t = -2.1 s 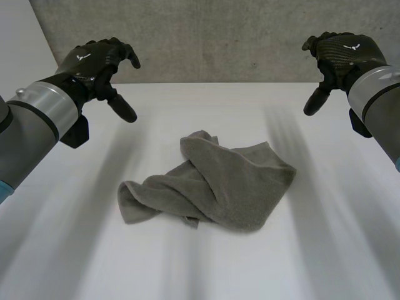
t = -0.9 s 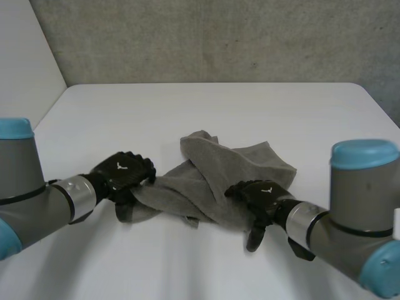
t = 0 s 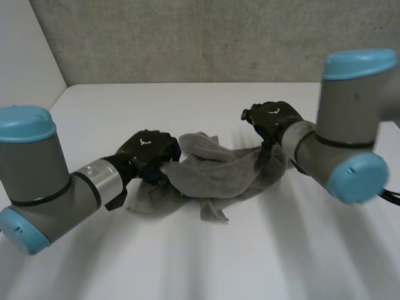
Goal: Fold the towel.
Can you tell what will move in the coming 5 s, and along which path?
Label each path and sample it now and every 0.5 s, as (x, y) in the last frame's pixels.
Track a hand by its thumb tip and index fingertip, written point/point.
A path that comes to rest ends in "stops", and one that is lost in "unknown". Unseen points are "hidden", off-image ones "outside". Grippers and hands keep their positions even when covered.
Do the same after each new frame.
gray towel: (209, 175) (211, 167) (209, 167) (215, 166) (222, 164) (229, 162) (213, 156) (200, 151) (202, 151) (202, 156) (202, 140)
left hand: (162, 179)/(175, 163) (161, 142)/(173, 128) (161, 145)/(173, 131) (155, 152)/(167, 139) (150, 160)/(161, 147) (145, 167)/(155, 156) (136, 168)/(147, 156) (128, 172)/(139, 158) (123, 187)/(127, 171) (114, 179)/(123, 165) (98, 137)/(107, 122)
right hand: (262, 157)/(243, 118) (262, 268)/(231, 204) (223, 236)/(208, 191) (265, 203)/(248, 167) (307, 170)/(288, 144) (349, 137)/(327, 120) (324, 157)/(304, 137) (309, 172)/(289, 150) (329, 164)/(315, 143) (323, 186)/(308, 146) (337, 123)/(322, 98)

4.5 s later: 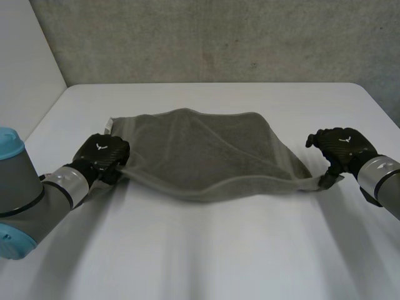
gray towel: (202, 156) (202, 140) (205, 132) (224, 152) (204, 43) (205, 127) (210, 128) (212, 135) (212, 151) (213, 155) (214, 152)
left hand: (114, 179)/(123, 165) (98, 137)/(107, 122) (88, 103)/(97, 88) (105, 100)/(113, 89) (97, 34)/(106, 17) (119, 153)/(128, 140) (108, 158)/(117, 144) (90, 153)/(100, 137) (85, 150)/(97, 134) (103, 138)/(114, 124) (114, 137)/(125, 120)
right hand: (323, 186)/(308, 146) (337, 123)/(322, 98) (342, 74)/(328, 59) (314, 75)/(301, 58) (333, 29)/(323, 9) (320, 134)/(308, 116) (332, 143)/(321, 125) (351, 147)/(337, 129) (357, 149)/(340, 132) (337, 134)/(322, 118) (323, 141)/(311, 121)

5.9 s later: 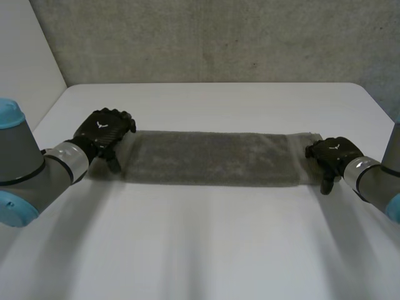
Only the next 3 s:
gray towel: (215, 158) (251, 162) (268, 164) (230, 164) (231, 167) (230, 167) (227, 167)
left hand: (116, 170)/(134, 131) (116, 173)/(133, 133) (116, 176)/(133, 135) (117, 178)/(135, 137) (143, 176)/(163, 135) (204, 177)/(223, 134) (174, 168)/(187, 128)
right hand: (325, 191)/(308, 156) (371, 158)/(365, 127) (359, 131)/(354, 103) (213, 159)/(191, 133) (275, 187)/(249, 147) (290, 208)/(267, 161) (289, 206)/(270, 167)

